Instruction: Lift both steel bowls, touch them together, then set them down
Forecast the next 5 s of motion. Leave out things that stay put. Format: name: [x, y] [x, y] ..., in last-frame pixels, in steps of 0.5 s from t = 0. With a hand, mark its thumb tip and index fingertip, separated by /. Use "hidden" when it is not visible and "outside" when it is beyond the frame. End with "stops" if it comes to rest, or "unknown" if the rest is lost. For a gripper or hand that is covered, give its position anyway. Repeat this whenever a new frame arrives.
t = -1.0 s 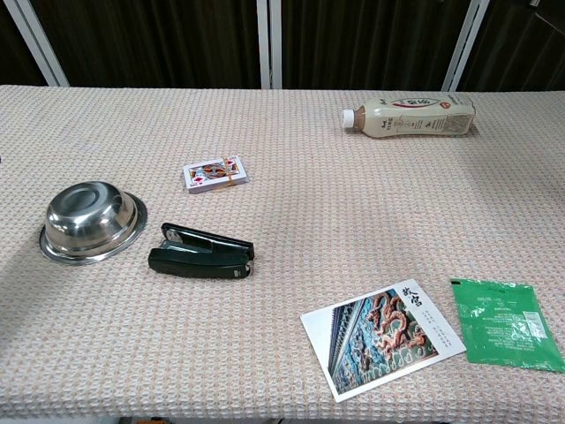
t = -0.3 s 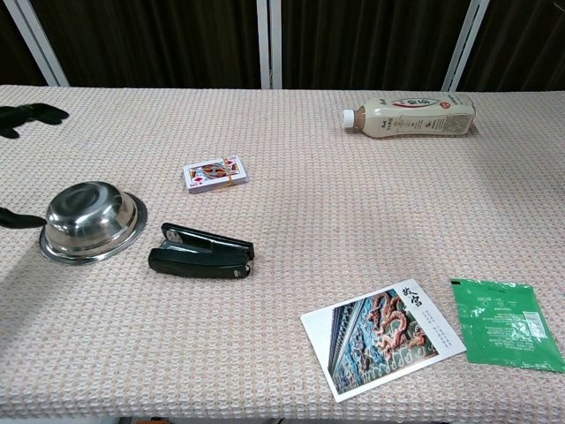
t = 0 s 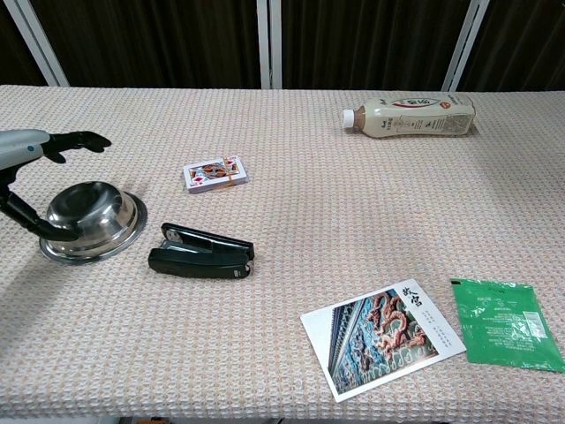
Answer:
steel bowl: [93, 223] [93, 223] [99, 215] [108, 102] [166, 3] [245, 3] [267, 5] [275, 5] [269, 2] hidden hidden
steel bowl: hidden hidden hidden [456, 11] [402, 18] [359, 8] [329, 6] [319, 5] [329, 4] hidden [319, 1]
left robot hand: [79, 236]/[111, 143] [77, 246]/[120, 168] [86, 238]/[117, 173] [89, 192]/[109, 125] outside outside outside outside outside outside outside

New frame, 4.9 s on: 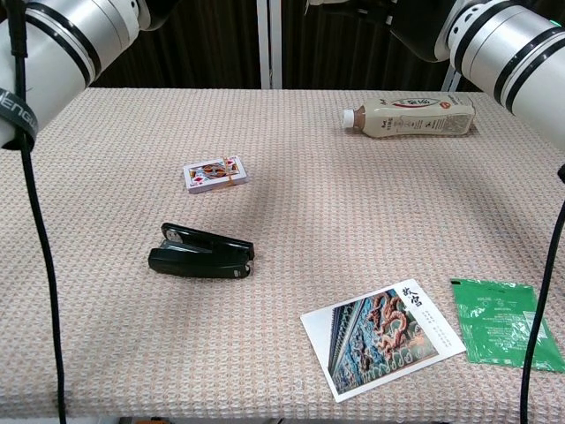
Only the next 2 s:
steel bowl: hidden hidden [137, 21] [23, 132] [42, 169]
steel bowl: [323, 1] [302, 1] [447, 21] [512, 122] [483, 161]
left robot hand: outside outside [139, 29]/[137, 0] [0, 147]/[18, 94] [11, 161]/[18, 78]
right robot hand: outside outside [425, 34]/[441, 0] [509, 158]/[505, 76] [512, 174]/[501, 82]

